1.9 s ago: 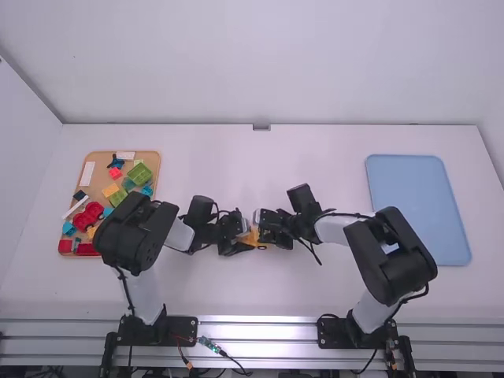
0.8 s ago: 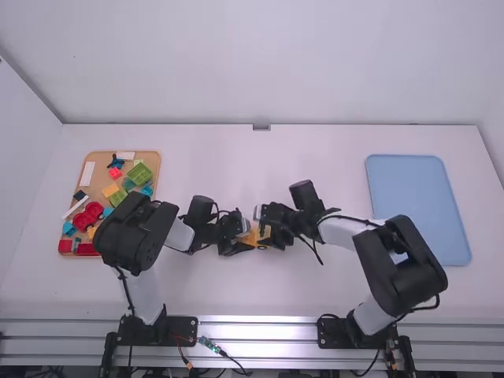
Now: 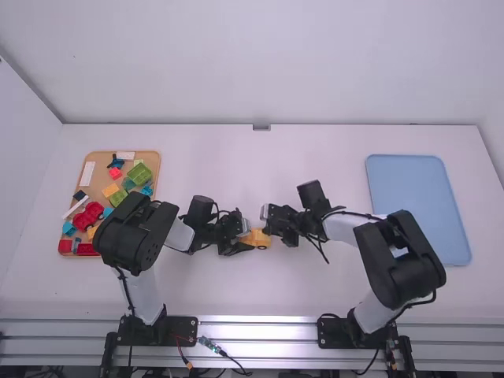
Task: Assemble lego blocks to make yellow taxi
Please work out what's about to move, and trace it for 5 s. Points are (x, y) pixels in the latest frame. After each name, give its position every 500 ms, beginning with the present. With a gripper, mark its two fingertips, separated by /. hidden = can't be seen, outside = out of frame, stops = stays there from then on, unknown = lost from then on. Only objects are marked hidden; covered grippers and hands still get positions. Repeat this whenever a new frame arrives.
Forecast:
robot's left gripper: (250, 230)/(253, 246) (250, 230)/(253, 247) (250, 230)/(253, 246) (249, 229)/(252, 246) (249, 229)/(253, 246) (250, 229)/(253, 246) (250, 229)/(253, 245) (250, 229)/(253, 245) (249, 225)/(254, 249) (248, 222)/(254, 250) (237, 224)/(246, 249)
robot's right gripper: (263, 231)/(263, 231) (258, 234)/(258, 234) (257, 235)/(257, 235) (255, 235)/(255, 235) (256, 235)/(256, 235) (260, 236)/(260, 236) (271, 239)/(271, 239) (287, 219)/(288, 217) (286, 227)/(307, 203) stops

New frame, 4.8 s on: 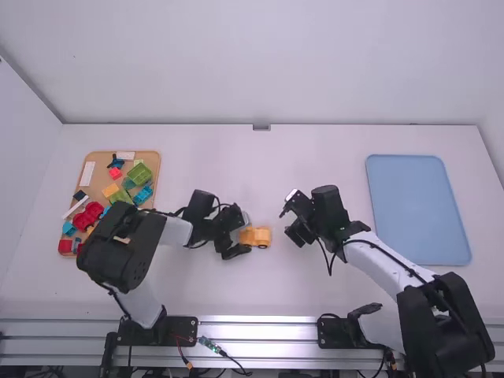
robot's left gripper: (242, 223)/(250, 250) (232, 215)/(243, 239) (202, 177)/(223, 199) (123, 151)/(156, 149) (92, 163)/(122, 152) (95, 169)/(125, 165) (99, 165)/(120, 182) (91, 170)/(107, 185) (97, 179)/(109, 193) (104, 186)/(112, 196) (106, 187)/(113, 195)
robot's right gripper: (286, 227)/(307, 203) (286, 225)/(307, 202) (286, 225)/(307, 201) (284, 219)/(305, 196) (282, 211)/(304, 188) (283, 211)/(305, 187) (286, 212)/(307, 187) (291, 204)/(314, 181) stops

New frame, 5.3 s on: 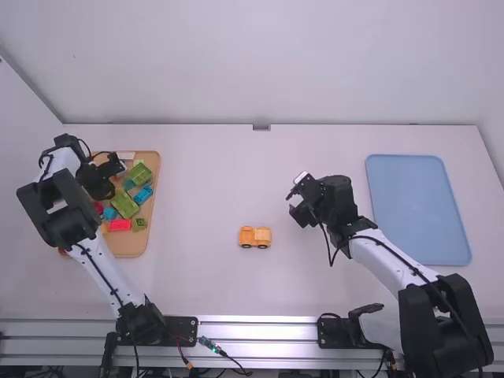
yellow lego roof block: (112, 190) (113, 187) (112, 185) (119, 168) (151, 156) (235, 152) (268, 171) (263, 200) (262, 213) (263, 210) (263, 205)
robot's left gripper: (106, 187)/(113, 196) (105, 189)/(111, 195) (105, 187)/(109, 192) (112, 170)/(118, 173) (147, 157)/(152, 161) (231, 151)/(234, 158) (266, 168)/(267, 175) (261, 195)/(263, 203) (261, 210)/(262, 219) (263, 208)/(263, 217) (262, 204)/(263, 212)
robot's right gripper: (291, 204)/(314, 182) (291, 204)/(314, 182) (291, 204)/(314, 182) (290, 202)/(314, 180) (281, 200)/(303, 175) (283, 194)/(305, 170) (294, 199)/(310, 171) (286, 217)/(291, 183) (272, 218)/(270, 190) (268, 221)/(264, 196) (265, 214)/(262, 194)

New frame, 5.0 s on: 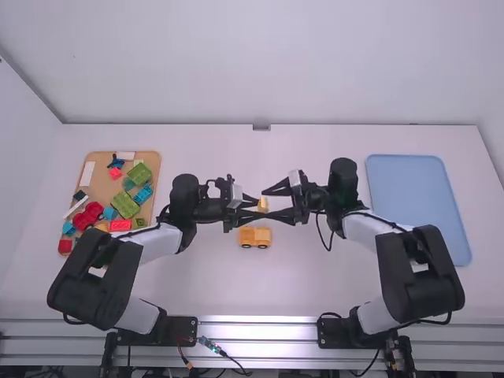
robot's left gripper: (262, 204)/(263, 212) (263, 203)/(264, 212) (261, 192)/(265, 223) (231, 207)/(240, 229) (204, 181)/(211, 211) (165, 174)/(175, 206) (137, 172)/(152, 204) (123, 173)/(141, 202) stops
robot's right gripper: (265, 214)/(262, 194) (262, 212)/(261, 198) (262, 207)/(261, 198) (261, 198)/(263, 191) (253, 206)/(256, 198) (239, 223)/(240, 215) (221, 234)/(220, 226) (221, 239)/(221, 231) (218, 238)/(219, 230) (217, 240)/(218, 227) (221, 249)/(221, 220)

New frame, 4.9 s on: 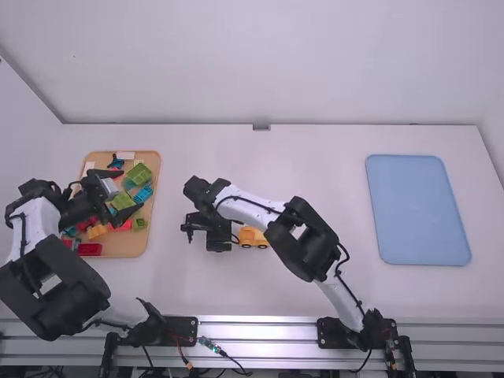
yellow lego roof block: hidden (224, 234) (224, 234) (224, 234) (224, 234) (224, 234) (224, 234) (225, 233) (226, 227) (232, 226) (242, 232)
robot's left gripper: (124, 173)/(143, 202) (136, 170)/(154, 199) (193, 180)/(195, 216) (217, 203)/(218, 236) (221, 218)/(222, 248) (226, 220)/(225, 245) (229, 222)/(228, 243) (228, 228)/(227, 240) (228, 229)/(228, 233) (231, 217)/(231, 223) (248, 231)/(248, 237)
robot's right gripper: (219, 249)/(219, 220) (223, 216)/(228, 184) (260, 205)/(274, 177) (268, 232)/(277, 202) (261, 248)/(265, 217) (259, 250)/(264, 221) (255, 255)/(258, 225) (253, 253)/(256, 225) (252, 249)/(255, 224) (252, 244)/(254, 228) (253, 246)/(253, 230)

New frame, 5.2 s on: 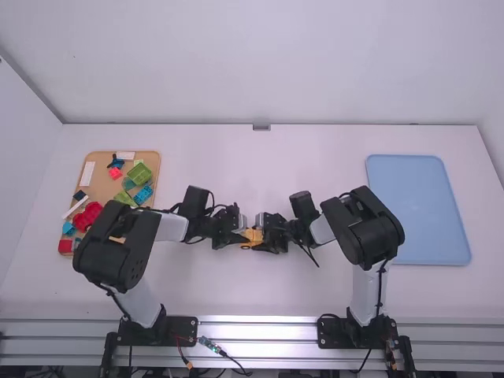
robot's left gripper: (248, 231)/(248, 238) (248, 232)/(248, 238) (249, 231)/(249, 241) (247, 222)/(248, 240) (250, 228)/(250, 228) (250, 237)/(250, 237) (251, 236)/(251, 236) (245, 219)/(245, 219) (223, 180)/(236, 203) (208, 172)/(230, 196) (210, 170)/(227, 199)
robot's right gripper: (253, 246)/(253, 230) (253, 246)/(253, 230) (253, 246)/(253, 230) (253, 247)/(253, 230) (253, 247)/(253, 230) (253, 247)/(253, 230) (253, 246)/(253, 230) (253, 246)/(253, 229) (253, 245)/(254, 227) (254, 248)/(256, 220) (264, 247)/(268, 220)

